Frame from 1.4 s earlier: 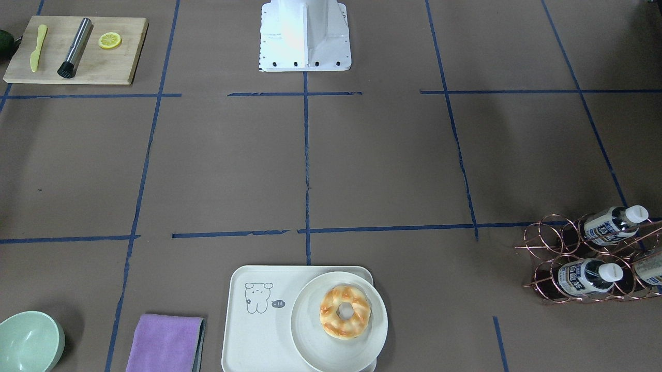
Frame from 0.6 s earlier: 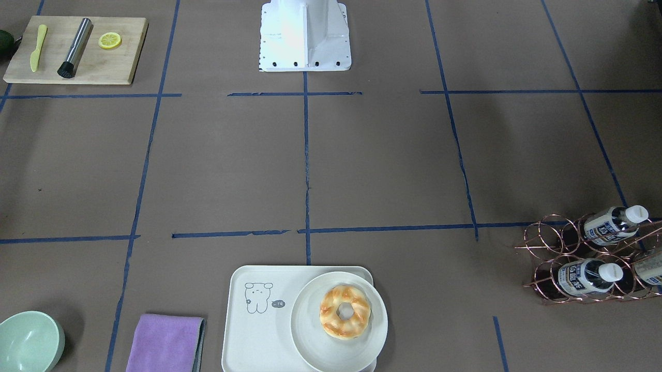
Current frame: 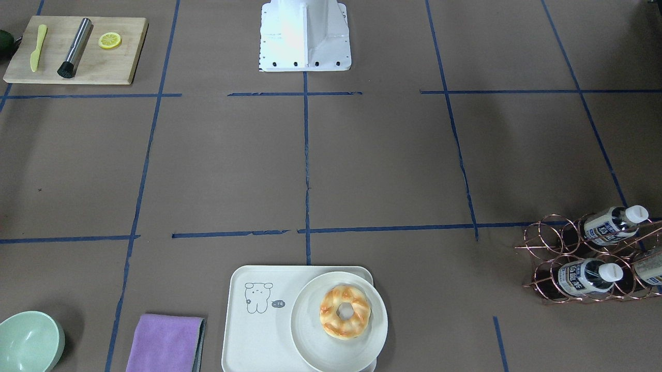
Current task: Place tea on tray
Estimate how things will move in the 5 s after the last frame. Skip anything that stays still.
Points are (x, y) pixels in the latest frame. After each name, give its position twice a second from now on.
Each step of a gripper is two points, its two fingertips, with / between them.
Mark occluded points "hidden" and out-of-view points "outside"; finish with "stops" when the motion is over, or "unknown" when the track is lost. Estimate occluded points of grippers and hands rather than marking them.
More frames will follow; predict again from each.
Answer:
robot's left gripper: outside outside outside outside/(660, 135) outside/(627, 155) outside/(635, 175) (660, 192)/(619, 192) outside/(624, 211) (654, 214)/(616, 215) (648, 220)/(614, 221) (647, 222)/(615, 223)

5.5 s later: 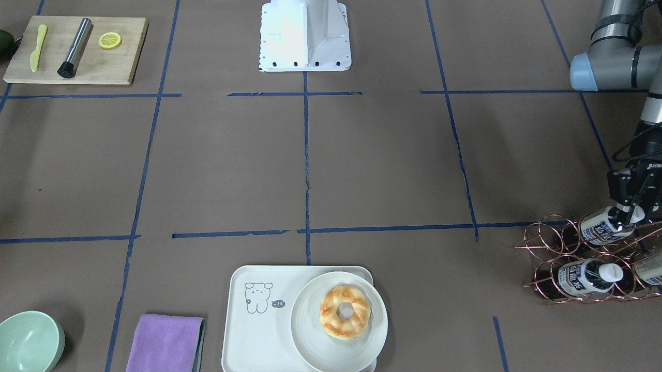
dark tea bottle with white cap: (602, 228) (620, 223) (616, 187) (607, 145) (547, 124) (465, 124) (403, 129) (340, 135) (312, 141) (306, 146) (306, 149)
robot's left gripper: (638, 223)/(621, 223) outside/(648, 214) outside outside (607, 98)/(589, 96) (460, 96)/(443, 95) (371, 105)/(354, 104) (337, 123)/(321, 123) (316, 125)/(300, 124) (314, 131)/(299, 130) (317, 135)/(302, 135)

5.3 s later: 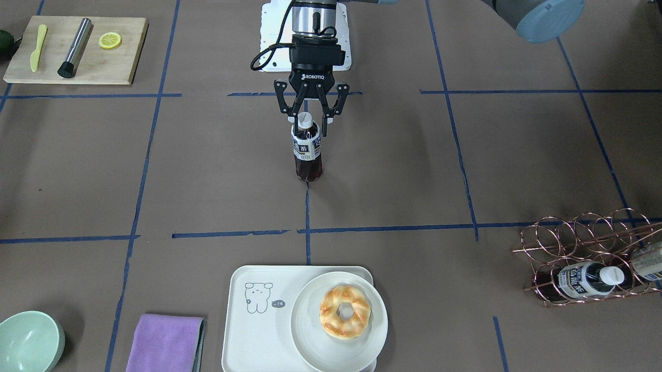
robot's left gripper: (318, 136)/(300, 135) (331, 128)/(287, 125) (344, 120)/(296, 114) (416, 123)/(369, 117) (505, 123)/(458, 121) (587, 119)/(538, 116) (646, 111)/(598, 107) outside/(650, 106) outside/(659, 98) outside outside
robot's right gripper: outside outside outside outside outside (21, 138)/outside (166, 115)/(115, 120) (277, 98)/(228, 98) (329, 109)/(283, 107) (334, 124)/(289, 121) (331, 135)/(292, 133)

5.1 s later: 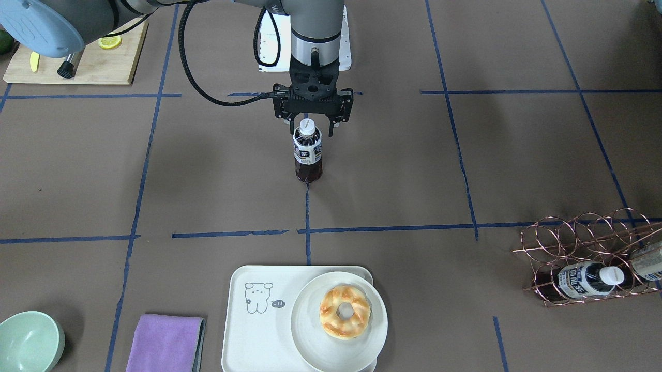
dark tea bottle with white cap: (307, 151) (307, 151) (307, 151) (307, 151) (306, 148) (292, 179) (274, 222) (255, 270) (243, 305) (248, 306) (252, 307)
robot's right gripper: (329, 137)/(292, 135) (323, 139)/(292, 137) (319, 139)/(288, 137) (317, 138)/(290, 136) (311, 135)/(296, 134) (300, 133)/(283, 133) (277, 193)/(258, 193) (244, 267)/(223, 267) (242, 300)/(220, 301) (246, 311)/(225, 312) (251, 302)/(231, 303)

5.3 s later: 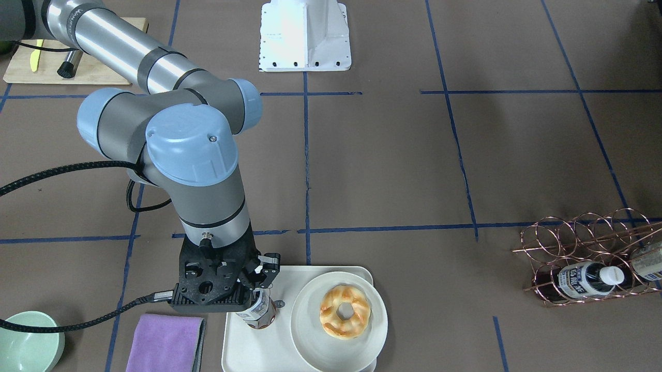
robot's right gripper: (251, 301)/(231, 302) (246, 303)/(226, 304) (244, 304)/(219, 305) (257, 300)/(200, 302) (220, 230)/(159, 233) (116, 136)/(53, 143) (3, 119)/outside outside outside outside outside

